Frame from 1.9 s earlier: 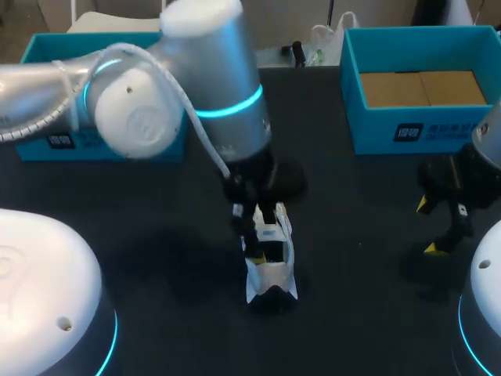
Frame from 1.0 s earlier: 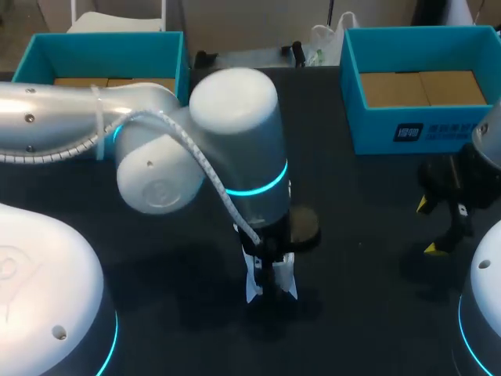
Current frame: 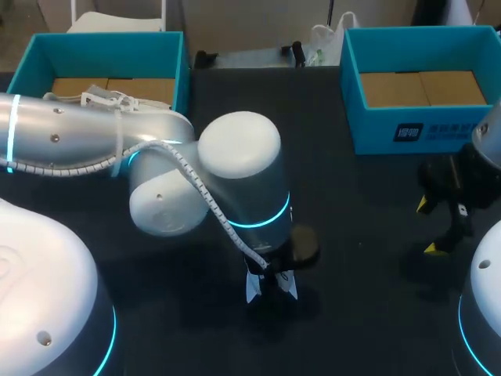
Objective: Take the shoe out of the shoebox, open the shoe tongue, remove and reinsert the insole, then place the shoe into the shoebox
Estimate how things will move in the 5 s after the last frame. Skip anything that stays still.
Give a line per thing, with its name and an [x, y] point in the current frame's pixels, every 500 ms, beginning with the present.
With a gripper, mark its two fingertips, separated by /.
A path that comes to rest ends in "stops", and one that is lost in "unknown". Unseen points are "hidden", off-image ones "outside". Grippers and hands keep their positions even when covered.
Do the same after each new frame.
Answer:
beige and white sneaker: [268, 243] [267, 208] [265, 173] [260, 137] [251, 99] [232, 61] [176, 30] [144, 19] [101, 9] [73, 6] [67, 8]
robot's left gripper: [273, 275]/[277, 303] [275, 286]/[276, 294] [270, 244]/[271, 251] [254, 177]/[253, 183] [242, 118]/[242, 124] [234, 110]/[234, 116] [161, 67]/[160, 72] [139, 61]/[137, 66] [75, 39]/[73, 43] [49, 37]/[46, 41] [32, 31]/[27, 34]

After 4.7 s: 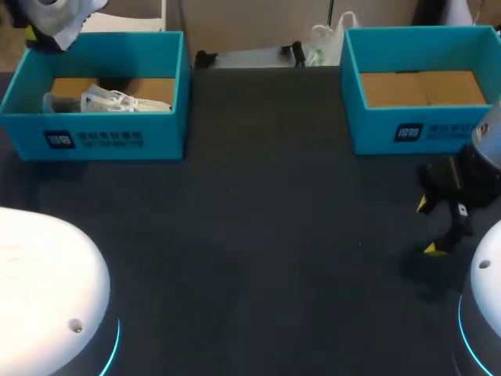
beige and white sneaker: [67, 6] [68, 9] [69, 12] [75, 24] [81, 34] [85, 34] [91, 36] [100, 45] [105, 53] [107, 59] [110, 65]
robot's left gripper: [37, 35]/[32, 38] [33, 31]/[27, 34] [11, 29]/[3, 31] [12, 29]/[4, 28] [12, 31]/[4, 30] [24, 34]/[17, 33] [33, 37]/[26, 37] [42, 50]/[35, 50] [47, 61]/[40, 60] [50, 59]/[44, 58] [53, 64]/[46, 63]

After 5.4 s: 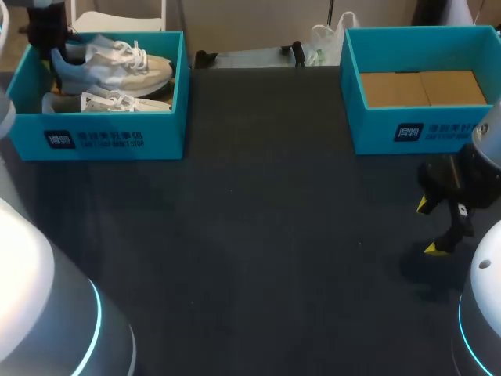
robot's left gripper: [58, 69]/[52, 68] [60, 74]/[54, 73] [64, 79]/[58, 78] [70, 80]/[61, 79] [81, 73]/[48, 72] [73, 53]/[38, 53] [63, 66]/[26, 66] [57, 85]/[18, 85] [62, 96]/[24, 97] [64, 104]/[26, 106] [68, 112]/[34, 114]

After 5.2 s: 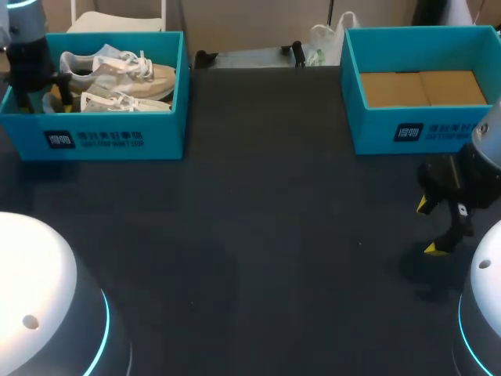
white sneaker with black logo: [107, 116] [107, 116] [107, 116] [102, 102] [98, 89] [92, 77] [87, 69] [81, 61] [94, 79] [119, 115] [155, 149]
robot's left gripper: [67, 114]/[35, 116] [65, 122]/[37, 123] [63, 126]/[41, 126] [53, 127]/[45, 127] [45, 110]/[38, 111] [35, 83]/[26, 84] [11, 63]/[2, 63] [5, 60]/outside [18, 94]/[7, 93] [52, 126]/[41, 125] [89, 160]/[79, 160]

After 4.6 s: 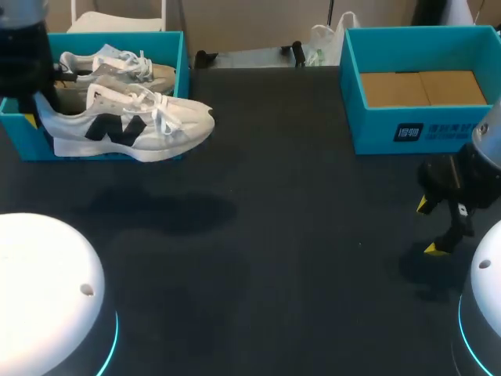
white sneaker with black logo: [124, 122] [163, 156] [203, 189] [238, 223] [270, 255] [277, 271] [276, 291] [278, 292] [278, 288] stops
robot's left gripper: [51, 126]/[41, 126] [101, 173]/[91, 172] [121, 185]/[111, 184] [172, 236]/[163, 234] [189, 242]/[180, 241] [200, 263]/[191, 262] [199, 277]/[190, 275] [202, 269]/[193, 268] [204, 268]/[196, 265] [223, 271]/[188, 263] [223, 244]/[176, 248]

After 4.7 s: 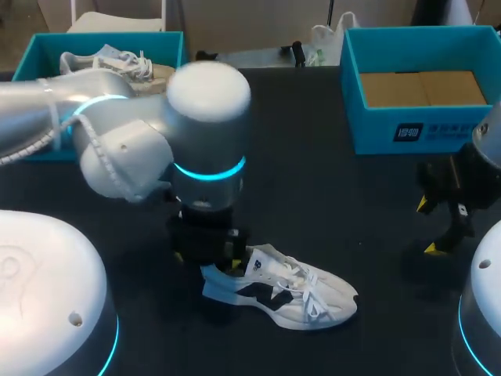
robot's left gripper: [230, 265]/[186, 259] [211, 243]/[164, 254] [186, 238]/[147, 266] [170, 232]/[144, 270] [143, 248]/[130, 286] [143, 248]/[138, 285] [157, 248]/[149, 285] [175, 245]/[166, 281] [195, 243]/[184, 278] [213, 244]/[198, 279] [226, 253]/[209, 286]

